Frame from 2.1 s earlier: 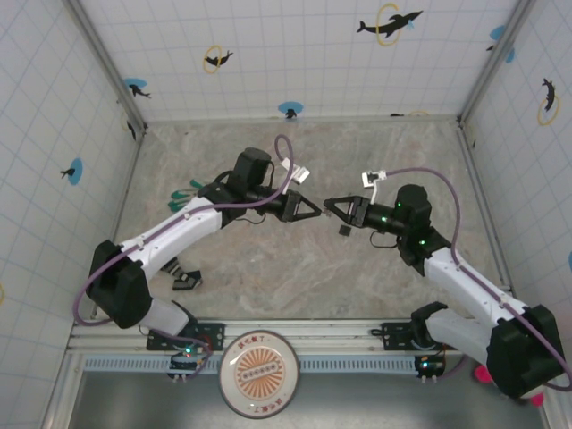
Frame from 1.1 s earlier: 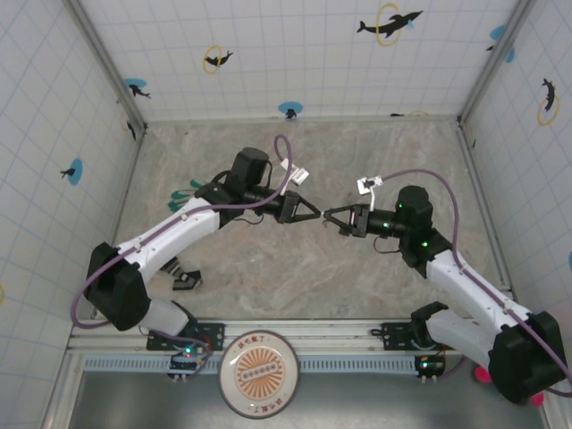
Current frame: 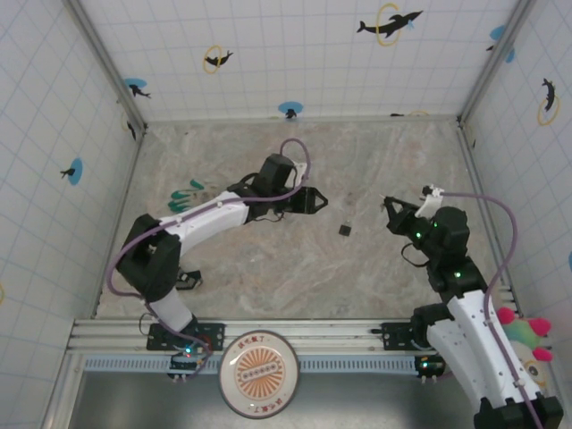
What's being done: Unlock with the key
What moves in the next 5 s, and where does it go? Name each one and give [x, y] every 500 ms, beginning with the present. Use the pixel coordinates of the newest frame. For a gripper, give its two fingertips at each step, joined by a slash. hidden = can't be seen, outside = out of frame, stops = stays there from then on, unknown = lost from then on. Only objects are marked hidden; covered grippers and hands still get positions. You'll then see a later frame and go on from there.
small silver keys on a ring: [382, 203] [398, 217] [405, 224] [404, 227] [404, 228] [403, 228] [402, 227] [392, 225] [369, 221] [347, 217] [331, 210]
black padlock: [345, 229] [345, 229] [345, 229] [345, 229] hidden hidden hidden hidden hidden [310, 191] [311, 189]
robot's left gripper: [312, 203]/[327, 204] [334, 210]/[351, 212] [341, 222]/[356, 224] [339, 228]/[353, 232] [336, 227]/[344, 229] [315, 232]/[325, 235] [314, 234]/[324, 237] [313, 234]/[322, 236] [304, 206]/[313, 205] [304, 195]/[313, 190] [309, 193]/[316, 186]
robot's right gripper: [386, 199]/[387, 199] [405, 215]/[406, 216] [408, 225]/[409, 226] [408, 228]/[409, 229] [408, 228]/[409, 229] [406, 228]/[407, 229] [405, 228]/[406, 229] [400, 225]/[401, 225] [365, 224]/[366, 224] [349, 218]/[350, 218] [336, 211]/[337, 211]

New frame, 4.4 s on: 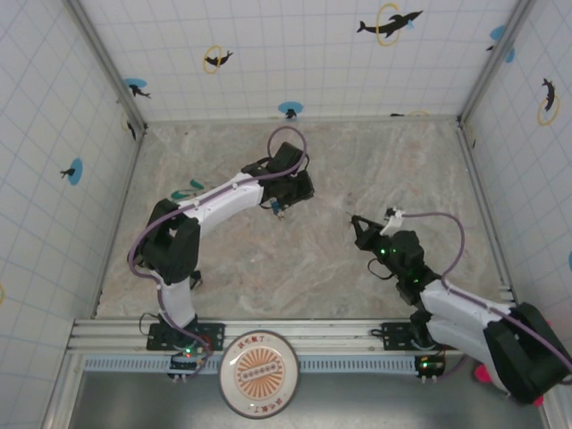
small silver keys on a ring: [350, 218] [333, 212] [323, 205] [318, 208] [315, 210] stops
robot's right gripper: [354, 218]/[355, 218] [338, 211]/[338, 211] [328, 205]/[328, 205] [322, 208]/[323, 209] [319, 209]/[320, 209] [317, 206]/[318, 206] [318, 206]/[319, 207] [318, 207]/[318, 207] [318, 208]/[318, 208] [317, 211]/[318, 212] [314, 211]/[315, 211]

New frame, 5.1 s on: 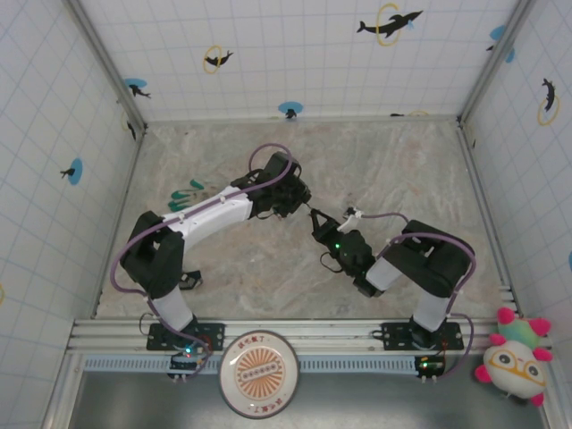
small silver keys on a ring: [310, 210] [311, 209] [311, 209] [312, 209] [312, 208] [311, 204] [310, 200] stops
black padlock: [304, 196] [305, 198] [305, 198] [305, 198] [306, 198] [306, 194] [306, 190] [306, 186] stops
robot's left gripper: [302, 200]/[308, 193] [303, 203]/[309, 195] [303, 204]/[309, 196] [303, 204]/[310, 196] [305, 203]/[311, 195] [306, 201]/[312, 193] [304, 198]/[311, 191] [304, 193]/[310, 186] [305, 186]/[312, 180] [303, 183]/[309, 177] [307, 189]/[313, 183]
robot's right gripper: [314, 211]/[315, 211] [315, 210]/[316, 210] [316, 209]/[317, 209] [317, 209]/[317, 210] [316, 208]/[317, 209] [316, 206]/[316, 206] [312, 201]/[313, 202] [310, 194]/[310, 194] [311, 188]/[311, 189] [309, 186]/[309, 187] [314, 194]/[316, 196]

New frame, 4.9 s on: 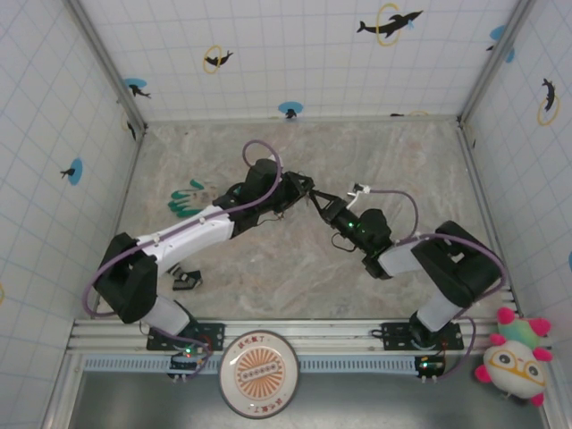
small silver keys on a ring: [308, 196] [315, 206] [324, 212] [328, 214] hidden hidden hidden hidden hidden hidden hidden
black padlock: [305, 182] [311, 193] [318, 199] [323, 204] [325, 204] [326, 203] [327, 203] [330, 206] [329, 208] [330, 210] [335, 207]
robot's left gripper: [305, 187]/[311, 182] [309, 199]/[316, 193] [317, 204]/[323, 198] [322, 209]/[328, 203] [324, 210]/[330, 204] [325, 208]/[331, 202] [314, 198]/[322, 191] [319, 184]/[329, 179] [320, 201]/[328, 200] [317, 203]/[321, 203] [297, 209]/[306, 207]
robot's right gripper: [312, 191]/[313, 193] [325, 207]/[335, 208] [335, 216]/[349, 216] [330, 215]/[343, 214] [324, 208]/[334, 207] [328, 206]/[330, 205] [333, 206]/[336, 206] [333, 211]/[336, 210] [331, 212]/[333, 211] [334, 211]/[337, 210] [342, 206]/[345, 206]

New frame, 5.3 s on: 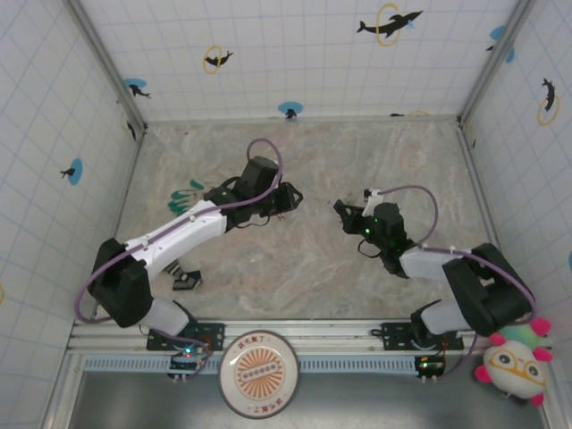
small silver keys on a ring: hidden [333, 210] [337, 213] [340, 214] [345, 214] [351, 214] stops
black padlock: [338, 206] [329, 200] [333, 201] [338, 201] [344, 203] [349, 205] stops
robot's left gripper: [292, 201]/[302, 198] [291, 200]/[301, 196] [291, 199]/[301, 195] [292, 199]/[302, 195] [292, 200]/[302, 196] [292, 200]/[302, 196] [271, 199]/[291, 190] [236, 194]/[265, 183] [201, 180]/[234, 173] [159, 191]/[190, 181] [158, 201]/[189, 192]
robot's right gripper: [339, 206]/[342, 206] [331, 199]/[333, 200] [336, 201]/[338, 202] [340, 201]/[342, 202] [346, 202]/[348, 203] [356, 203]/[361, 207] [366, 193]/[386, 205] [380, 190]/[409, 201] [398, 182]/[433, 191] [428, 193]/[461, 206] [430, 192]/[462, 207]

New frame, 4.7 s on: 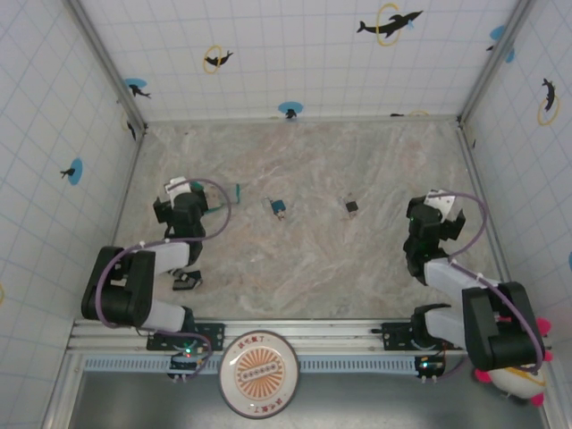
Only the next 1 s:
robot's right gripper: [427, 198]/[460, 211] [420, 198]/[452, 210] [414, 189]/[446, 199]

